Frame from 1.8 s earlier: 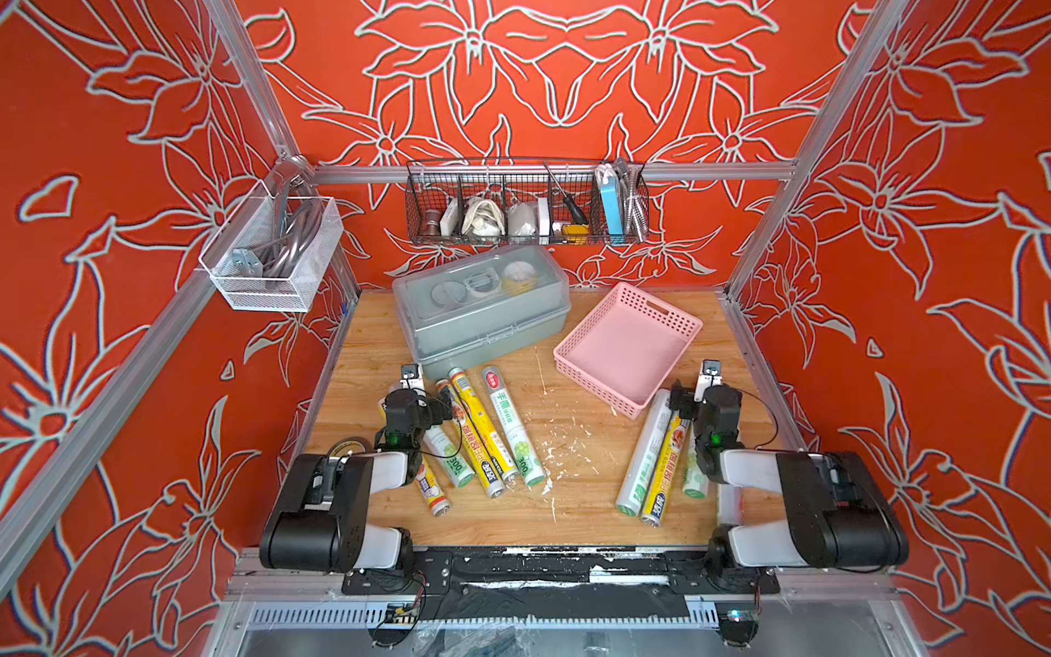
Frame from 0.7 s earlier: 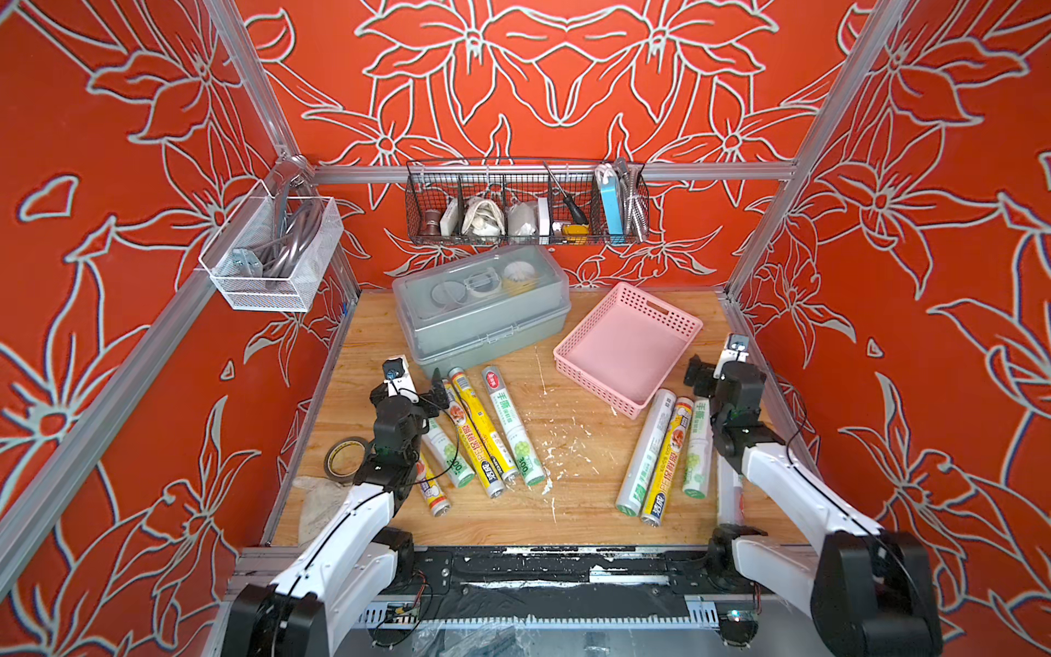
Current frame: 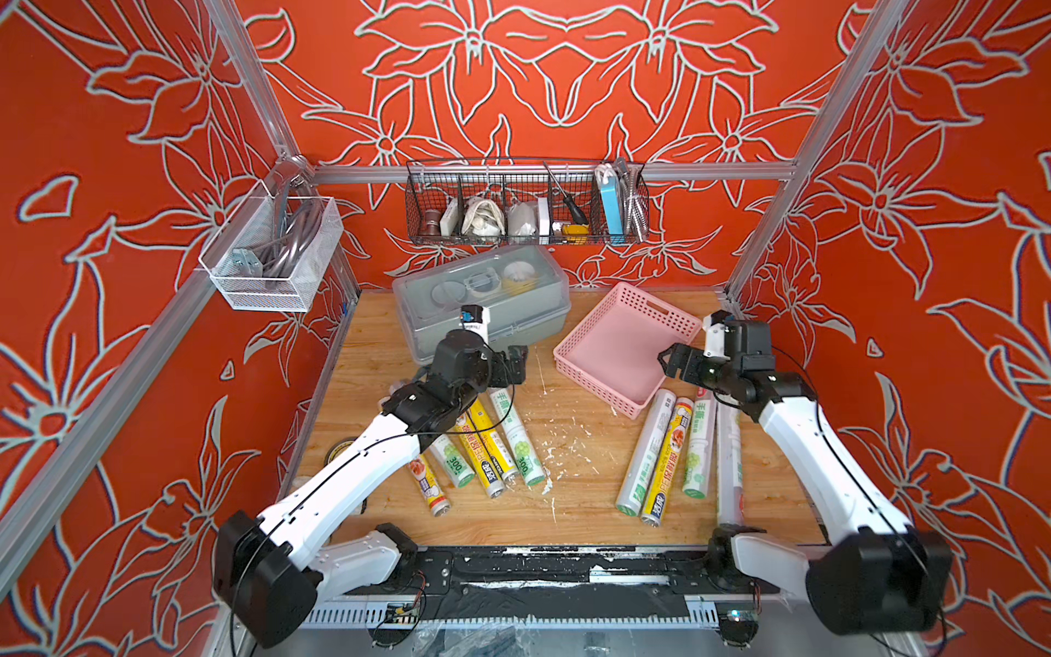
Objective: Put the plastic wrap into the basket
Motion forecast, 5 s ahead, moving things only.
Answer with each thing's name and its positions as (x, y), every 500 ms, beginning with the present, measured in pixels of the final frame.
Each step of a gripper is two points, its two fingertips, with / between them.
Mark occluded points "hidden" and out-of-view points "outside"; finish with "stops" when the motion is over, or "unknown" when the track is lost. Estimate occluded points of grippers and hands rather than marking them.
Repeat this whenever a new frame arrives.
pink plastic basket: (627, 348) (627, 348) (623, 351) (613, 357) (605, 365) (598, 374) stops
robot's left gripper: (485, 350)/(526, 350) (512, 371)/(549, 376) (513, 373)/(549, 379) (511, 379)/(548, 383) (506, 386)/(544, 389) (525, 374)/(558, 378) (537, 376)/(557, 379) (538, 385)/(552, 387) (540, 392)/(552, 393) stops
robot's right gripper: (661, 357)/(696, 368) (650, 354)/(677, 363) (655, 366)/(670, 372) (653, 373)/(659, 375) (642, 388)/(648, 389) (641, 401)/(646, 402) (655, 410)/(672, 413) (693, 429)/(715, 436) (695, 432)/(717, 439) (693, 434)/(713, 440) (692, 422)/(710, 428)

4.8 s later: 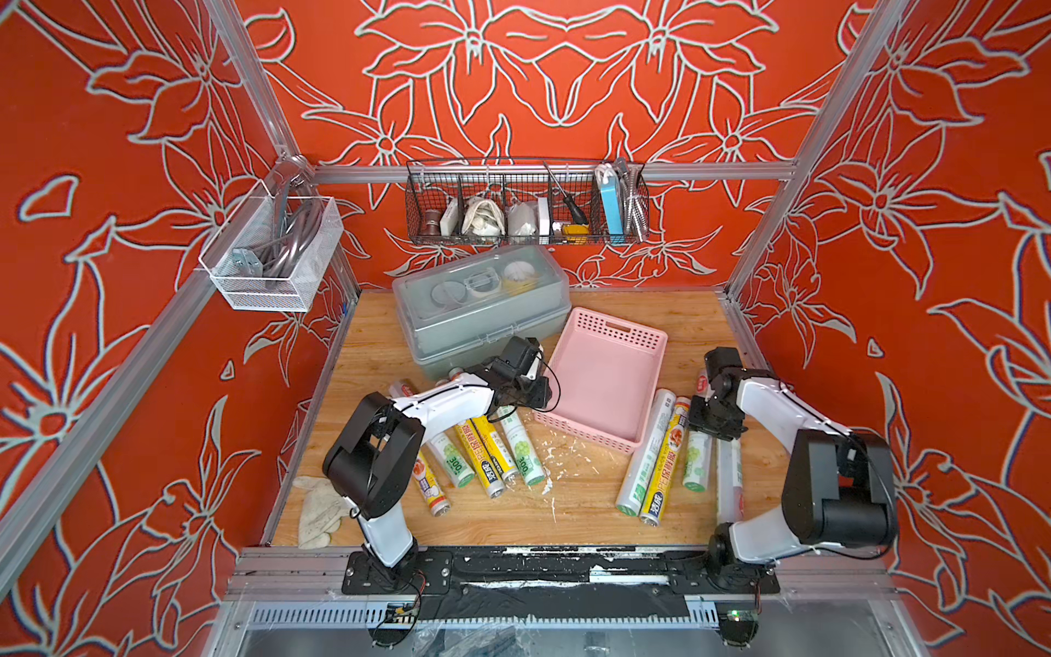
green and white plastic wrap roll: (700, 434) (700, 428) (700, 423) (700, 374) (654, 360) (636, 367) (629, 370) (629, 373) (633, 381) stops
robot's left gripper: (540, 395)/(552, 396) (539, 395)/(552, 396) (538, 396)/(551, 398) (538, 395)/(552, 396) (545, 398)/(559, 399) (535, 393)/(557, 396) (529, 376)/(551, 377) (536, 384)/(557, 386) (544, 398)/(559, 400) stops
robot's right gripper: (692, 428)/(711, 435) (688, 423)/(710, 431) (688, 427)/(707, 433) (694, 377)/(714, 385) (641, 366)/(660, 371) (623, 370)/(641, 375) (621, 369)/(639, 376) (621, 373)/(638, 379) (625, 386)/(643, 393) (623, 398)/(641, 404) (629, 386)/(651, 392)

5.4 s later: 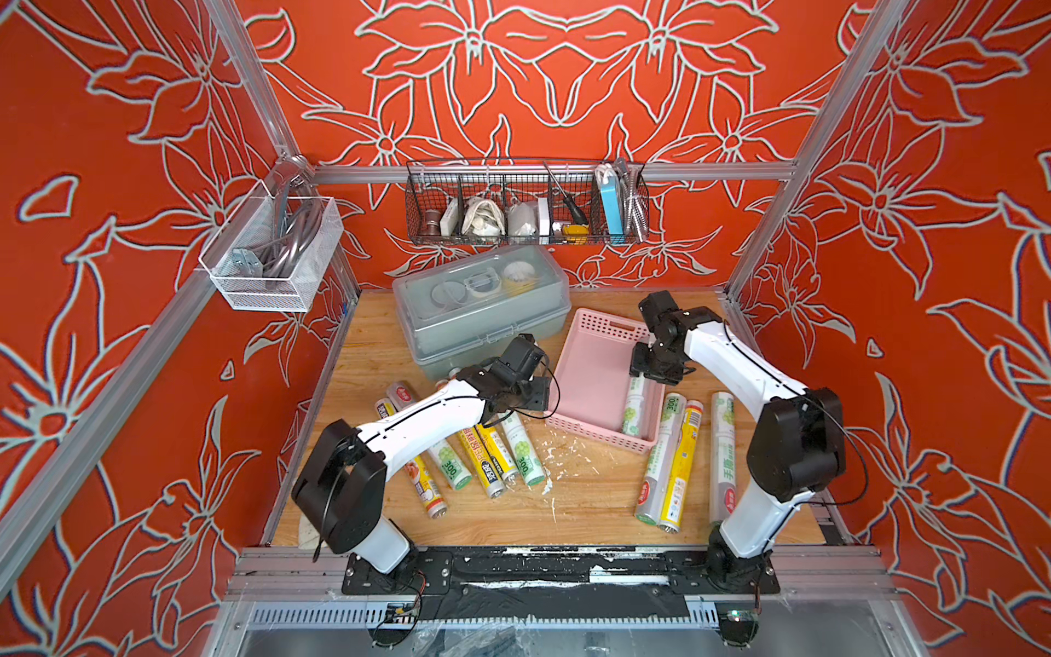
green and white plastic wrap roll: (512, 425) (512, 425) (512, 425) (512, 426) (511, 427) (510, 427) (515, 418) (544, 388) (587, 367) (595, 372) (598, 378)
robot's left gripper: (524, 391)/(548, 394) (493, 410)/(527, 406) (495, 424)/(526, 417) (496, 428)/(524, 420) (500, 429)/(522, 423) (502, 430)/(521, 425) (498, 420)/(519, 414) (543, 377)/(564, 375) (583, 361)/(603, 364) (591, 368)/(610, 371) (595, 378)/(613, 381)
robot's right gripper: (634, 374)/(657, 380) (636, 376)/(659, 381) (631, 389)/(654, 394) (632, 395)/(656, 400) (632, 395)/(656, 399) (632, 395)/(656, 399) (635, 395)/(659, 399) (662, 394)/(685, 403) stops

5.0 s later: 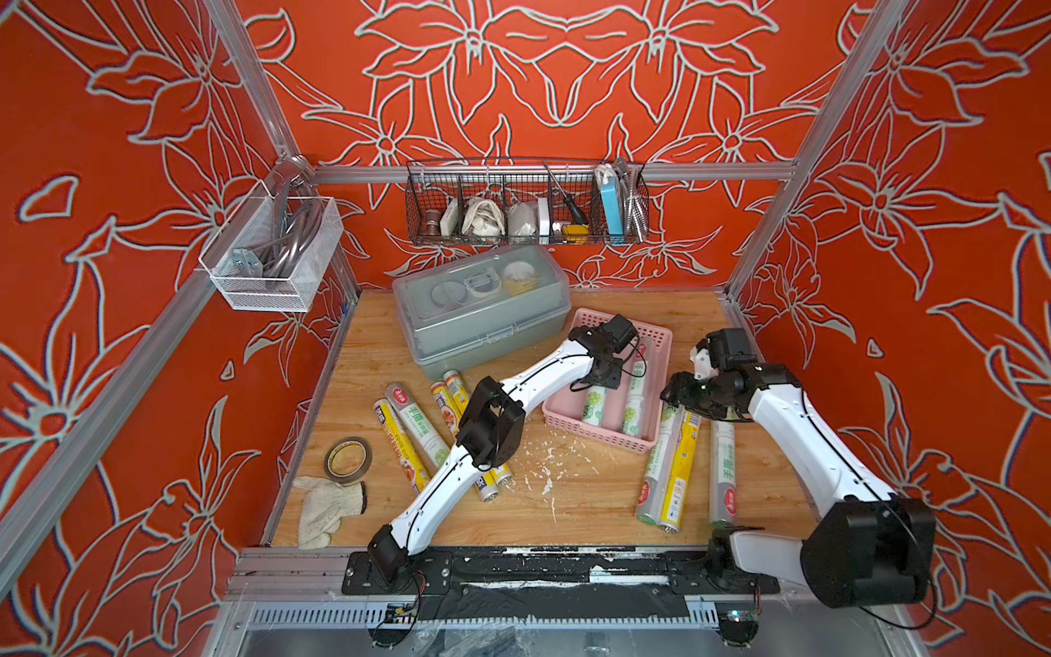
green and white plastic wrap roll: (598, 378) (605, 382) (612, 385) (619, 387) stops
robot's left gripper: (594, 377)/(612, 380) (602, 384)/(621, 386) (603, 391)/(622, 391) (606, 394)/(630, 394) (603, 390)/(629, 390) (581, 364)/(615, 367) (486, 400)/(519, 396) (470, 425)/(501, 414) (471, 430)/(502, 417) (471, 436)/(499, 424) (475, 435)/(495, 427)
robot's right gripper: (663, 396)/(686, 405) (663, 398)/(686, 406) (663, 398)/(686, 407) (663, 401)/(686, 409) (666, 400)/(689, 408) (663, 402)/(685, 409) (646, 404)/(668, 410) (637, 405)/(658, 410) stops

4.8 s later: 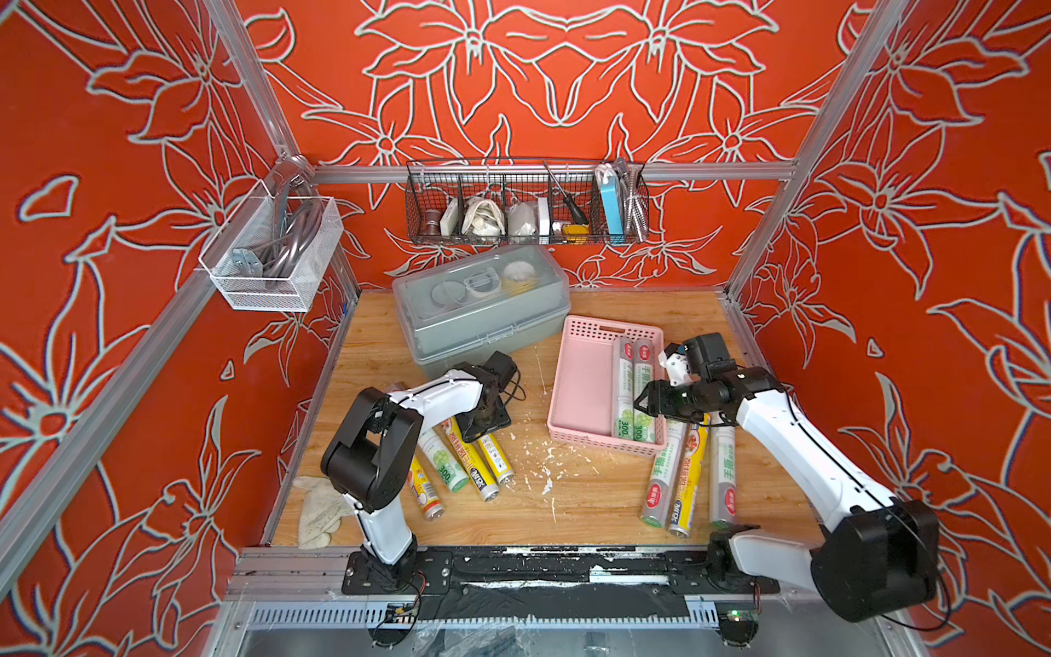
yellow plastic wrap roll: (481, 429) (488, 429) (506, 400) (555, 369) (591, 365) (598, 373) (602, 378) stops
robot's left gripper: (473, 436)/(498, 426) (481, 436)/(498, 429) (498, 412)/(515, 407) (550, 370)/(569, 369) (587, 366)/(605, 367) (601, 373)/(617, 374) (595, 378)/(612, 378) (599, 381)/(616, 381) (598, 383)/(618, 382) (598, 383)/(616, 382) (598, 391)/(613, 390)
robot's right gripper: (637, 405)/(658, 410) (642, 407)/(665, 412) (671, 410)/(697, 418) (686, 429)/(712, 438) (688, 450)/(716, 462) (695, 455)/(723, 469) (694, 454)/(719, 466) (691, 459)/(712, 469) stops

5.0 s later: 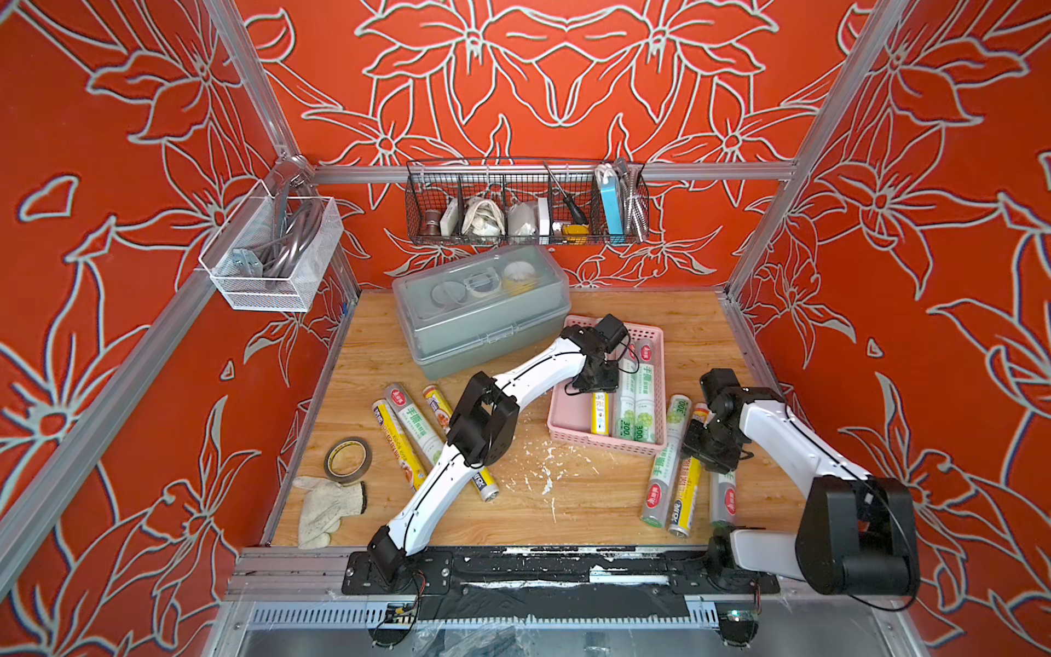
yellow plastic wrap roll: (690, 468) (690, 468) (690, 468) (690, 468) (691, 468) (691, 468) (692, 465) (704, 433) (685, 385) (635, 361) (603, 358)
robot's left gripper: (598, 390)/(613, 390) (601, 392)/(618, 391) (596, 397)/(615, 396) (596, 393)/(617, 393) (599, 361)/(624, 360) (591, 358)/(616, 357) (588, 359)/(612, 358) (578, 354)/(603, 353) (531, 358)/(556, 354) (478, 357)/(504, 352) (465, 368)/(493, 364)
robot's right gripper: (685, 457)/(706, 468) (685, 457)/(706, 468) (685, 457)/(706, 468) (685, 457)/(706, 468) (684, 460)/(704, 470) (683, 463)/(701, 473) (685, 463)/(701, 472) (700, 430)/(717, 438) (678, 372)/(695, 378) (625, 354)/(640, 359) (595, 355)/(609, 360)

